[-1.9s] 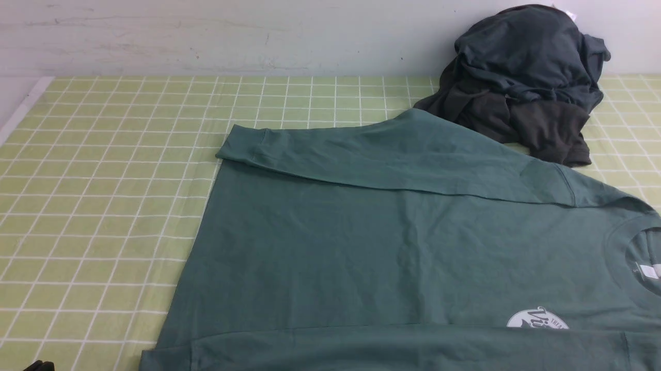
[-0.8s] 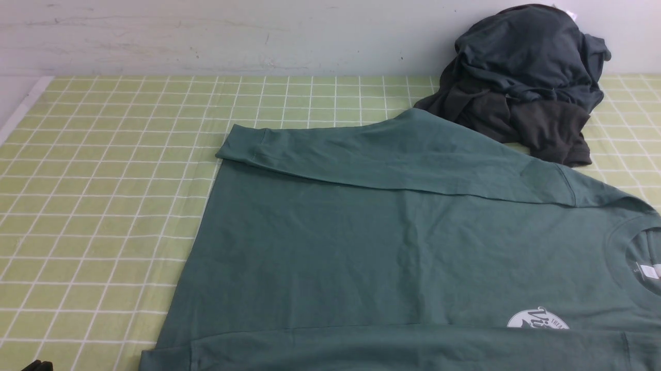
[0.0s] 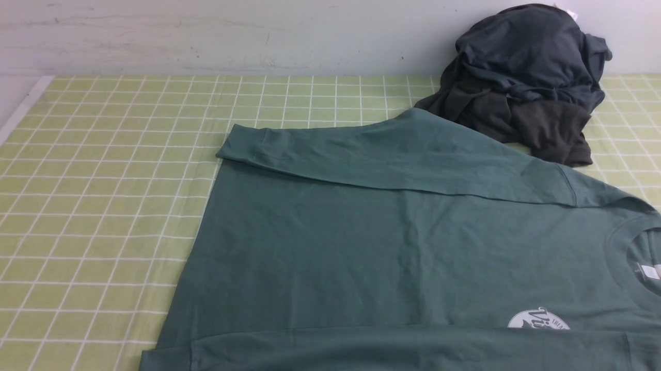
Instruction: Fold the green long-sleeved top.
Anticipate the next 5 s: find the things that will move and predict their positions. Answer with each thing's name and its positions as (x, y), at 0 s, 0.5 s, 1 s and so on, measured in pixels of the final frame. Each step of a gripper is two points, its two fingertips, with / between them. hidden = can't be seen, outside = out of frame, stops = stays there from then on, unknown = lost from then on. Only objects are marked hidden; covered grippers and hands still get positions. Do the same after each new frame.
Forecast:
robot's left gripper: outside (45, 181)/(45, 181) (144, 353)/(160, 353) (143, 361)/(164, 360) (153, 279)/(155, 279) (198, 184)/(200, 184) (208, 138)/(232, 138) (229, 144)/(231, 144) (191, 94)/(193, 94) (174, 164)/(176, 165) (180, 235)/(182, 236)
robot's right gripper: outside outside (552, 325)/(552, 325) (544, 322)/(544, 322) (542, 321)/(542, 321) (542, 319)/(542, 319) (539, 317)/(539, 317) (539, 314)/(539, 314) (540, 314)/(540, 314) (540, 320)/(540, 320) (540, 238)/(544, 237)

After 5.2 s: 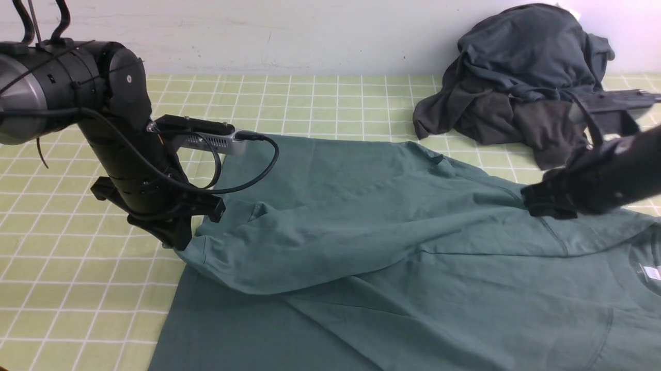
robot's left gripper: (179, 241)/(183, 242) (160, 225)/(186, 231) (157, 215)/(182, 222) (182, 224)/(207, 232) outside outside outside outside outside outside outside
robot's right gripper: (534, 211)/(549, 210) (537, 238)/(557, 233) (581, 223)/(581, 223) (574, 212)/(587, 209) (458, 147)/(478, 137) (412, 174)/(425, 162) (408, 170)/(422, 158) (415, 160)/(428, 147) (416, 162)/(429, 149) (415, 166)/(428, 153) (457, 181)/(463, 172)

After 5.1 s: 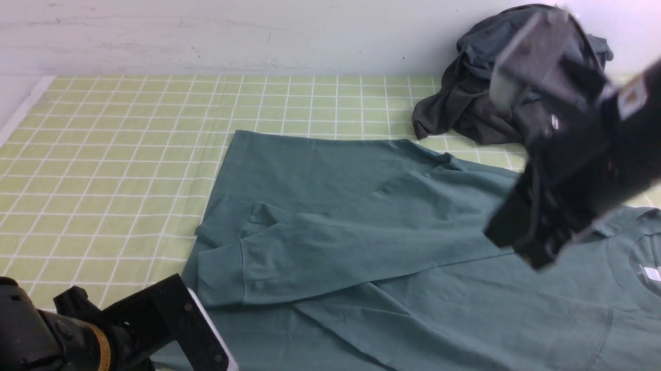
green long-sleeved top: (408, 267) (408, 267) (408, 267) (407, 243) (406, 219) (405, 200) (407, 199) (409, 198) stops
robot's left gripper: (139, 370)/(140, 370) (138, 368)/(138, 368) outside (148, 347)/(148, 347) (179, 165)/(179, 165) (218, 102)/(218, 102) (214, 97)/(229, 100) (157, 97)/(179, 105) (198, 127)/(207, 131) (201, 136)/(212, 139) (192, 132)/(203, 135)
robot's right gripper: (493, 227)/(497, 221) outside outside/(634, 370) (644, 340)/(645, 339) (595, 201)/(596, 201) (538, 142)/(538, 142) (536, 145)/(550, 136) (437, 159)/(440, 157) (404, 140)/(420, 129) (409, 147)/(410, 147) (423, 130)/(426, 129)

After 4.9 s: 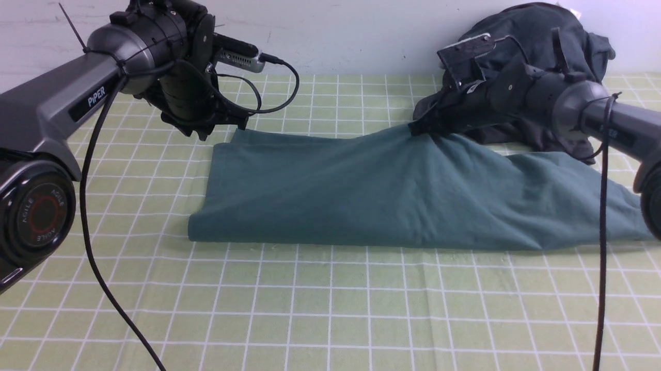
green long-sleeved top: (411, 194) (411, 195) (411, 195) (411, 195) (410, 194) (410, 194) (411, 195) (411, 195) (414, 193) (432, 177) (431, 171)
robot's left gripper: (193, 129)/(204, 132) (207, 139)/(226, 144) (211, 145)/(212, 145) (222, 141)/(228, 141) (219, 147)/(227, 147) (220, 101)/(220, 101) (185, 97)/(204, 101) outside (31, 151)/(31, 151) outside (5, 185)/(5, 185)
robot's right gripper: (425, 122)/(426, 122) (426, 117)/(440, 112) (437, 111)/(443, 109) (461, 116)/(467, 114) (462, 130)/(467, 128) (462, 124)/(468, 122) (523, 146)/(530, 143) outside (633, 231)/outside outside outside

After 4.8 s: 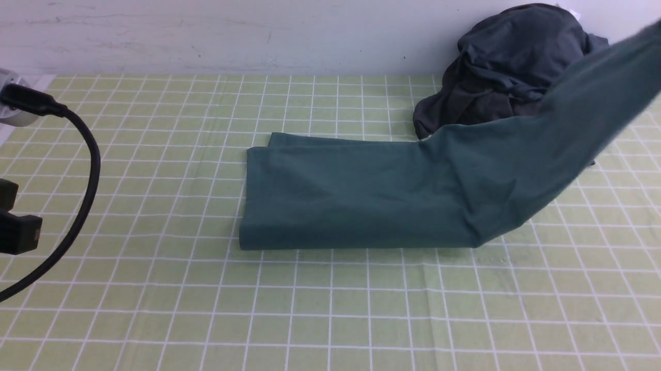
green long-sleeved top: (444, 167) (404, 178) (365, 190) (341, 197) stops
robot's left gripper: outside (18, 192)/(18, 192) (33, 203)/(33, 203) (35, 199)/(35, 199) outside outside (5, 268)/(5, 268) (11, 278)/(11, 278) stops
robot's right gripper: outside (287, 68)/(289, 68) (244, 133)/(263, 131) (257, 192)/(259, 192) (213, 97)/(213, 97) outside outside outside outside outside outside

